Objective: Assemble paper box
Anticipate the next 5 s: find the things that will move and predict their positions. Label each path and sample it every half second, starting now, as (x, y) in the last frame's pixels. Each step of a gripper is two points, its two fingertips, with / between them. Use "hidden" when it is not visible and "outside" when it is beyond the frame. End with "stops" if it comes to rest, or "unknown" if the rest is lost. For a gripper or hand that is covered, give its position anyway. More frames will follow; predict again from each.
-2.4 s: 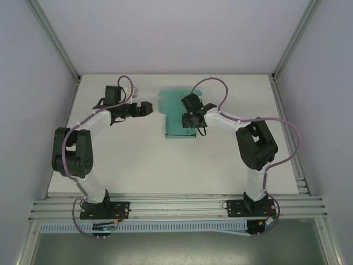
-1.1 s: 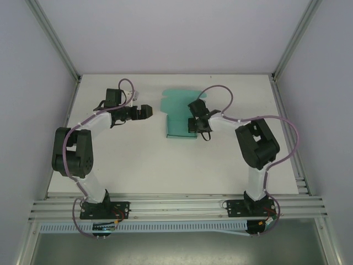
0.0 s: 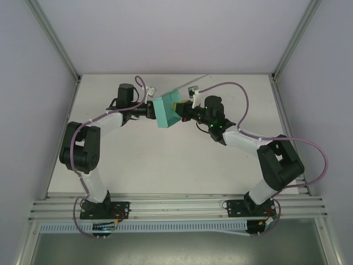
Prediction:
teal paper box: (172, 105) (171, 105) (170, 102) (167, 99) (170, 96) (173, 99) (175, 103) (174, 114) (175, 114) (176, 113) (177, 112)
robot's left gripper: (167, 107)/(172, 110) (166, 107)/(171, 110) (165, 108)/(170, 110) (162, 106)/(169, 109) (161, 105)/(169, 108) (156, 116)/(167, 118) (128, 117)/(145, 116) (127, 118)/(144, 117) (131, 115)/(148, 114) (136, 115)/(151, 115) (137, 116)/(152, 116)
robot's right gripper: (173, 103)/(174, 103) (170, 103)/(171, 103) (169, 104)/(169, 103) (170, 101)/(171, 101) (173, 100)/(174, 100) (180, 109)/(181, 109) (183, 112)/(184, 112) (185, 126)/(188, 126) (179, 119)/(191, 117) (183, 124)/(191, 123) (189, 125)/(189, 125)

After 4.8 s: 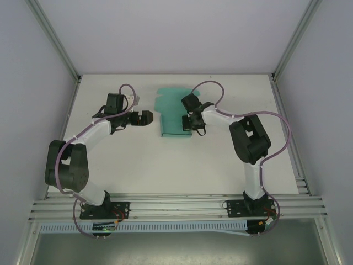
teal paper box: (177, 112) (178, 113) (177, 109) (177, 103) (176, 99) (178, 98) (179, 97) (179, 96) (179, 96) (180, 95) (184, 94)
robot's left gripper: (136, 115)/(152, 115) (146, 121)/(161, 121) (151, 110)/(161, 109) (147, 115)/(160, 113) (153, 103)/(162, 103) (159, 101)/(159, 101) (158, 99)/(159, 99) (156, 98)/(157, 98) (156, 99)/(157, 99) (156, 98)/(157, 98) (159, 97)/(160, 97)
robot's right gripper: (188, 125)/(188, 125) (191, 122)/(191, 122) (187, 113)/(188, 113) (190, 110)/(190, 110) (188, 110)/(188, 110) (187, 109)/(188, 109) (187, 107)/(189, 107) (185, 107)/(188, 107) (184, 107)/(186, 107) (184, 107)/(184, 107) (188, 107)/(189, 107)

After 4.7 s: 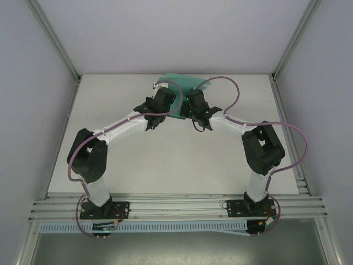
teal paper box: (180, 95) (186, 94) (189, 95) (191, 97) (184, 96) (177, 95) (172, 104) (169, 110) (170, 112) stops
robot's left gripper: (156, 97)/(157, 98) (162, 98)/(163, 98) (166, 99)/(167, 99) (164, 98)/(165, 98) (157, 98)/(158, 98) (156, 100)/(157, 100) (156, 114)/(156, 114) (153, 122)/(161, 123) (151, 119)/(159, 119) (153, 122)/(155, 122) (153, 122)/(153, 122)
robot's right gripper: (185, 106)/(185, 106) (192, 107)/(192, 107) (195, 110)/(196, 110) (193, 107)/(194, 108) (187, 105)/(197, 107) (189, 105)/(200, 107) (197, 106)/(211, 109) (202, 112)/(216, 114) (198, 114)/(212, 115) (184, 119)/(196, 119) (178, 122)/(186, 123)

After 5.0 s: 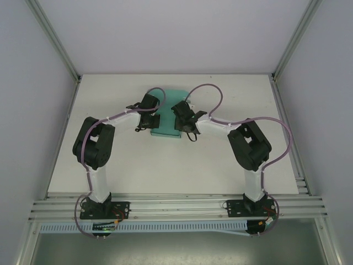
robot's left gripper: (153, 122)/(153, 122) (152, 122)/(153, 122) (153, 126)/(153, 126) (149, 126)/(150, 126) (147, 126)/(151, 126) (148, 121)/(165, 122) (139, 115)/(156, 113) (139, 101)/(154, 105) (151, 97)/(157, 103) (155, 99)/(157, 103) (155, 103)/(155, 103)
robot's right gripper: (178, 122)/(186, 123) (181, 122)/(181, 122) (182, 123)/(182, 123) (180, 123)/(180, 123) (180, 122)/(180, 122) (186, 122)/(186, 122) (182, 122)/(188, 121) (185, 103)/(199, 99) (187, 98)/(194, 89) (187, 102)/(189, 99) (187, 102)/(187, 102)

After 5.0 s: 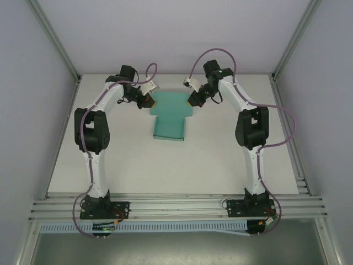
teal paper box: (170, 115) (173, 107) (176, 98) (176, 102) (174, 111) (174, 112) (170, 125) (168, 123) stops
robot's left gripper: (155, 103)/(155, 103) (157, 91)/(157, 91) (162, 86)/(162, 86) (164, 90)/(164, 90) (164, 99)/(164, 99) (164, 104)/(164, 104) (157, 121)/(171, 120) (134, 120)/(149, 114) (147, 123)/(158, 116) (150, 122)/(158, 118) (150, 122)/(158, 118)
robot's right gripper: (187, 102)/(187, 102) (186, 90)/(187, 90) (188, 85)/(188, 86) (189, 94)/(189, 94) (188, 104)/(188, 104) (188, 109)/(188, 109) (186, 118)/(186, 118) (183, 121)/(183, 121) (180, 130)/(180, 130) (172, 142)/(185, 132) (175, 107)/(189, 108)

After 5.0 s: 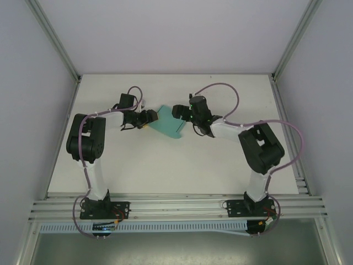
teal paper box: (167, 121) (165, 122) (165, 122) (167, 123) (167, 124) (167, 124) (174, 119) (184, 115) (185, 114) (183, 114) (184, 117)
robot's left gripper: (150, 122)/(158, 118) (144, 122)/(155, 117) (151, 111)/(159, 110) (154, 117)/(155, 116) (155, 120)/(155, 120) (155, 121)/(155, 121) (155, 94)/(167, 106) (176, 101)/(179, 123) (173, 107)/(175, 128) (173, 106)/(175, 116) (173, 109)/(174, 117)
robot's right gripper: (174, 108)/(188, 109) (178, 117)/(183, 118) (176, 114)/(181, 114) (175, 113)/(186, 112) (179, 113)/(190, 118) (172, 116)/(176, 120) (178, 111)/(181, 115) (193, 108)/(196, 115) (192, 104)/(193, 111) (187, 106)/(188, 114) (190, 103)/(195, 120)

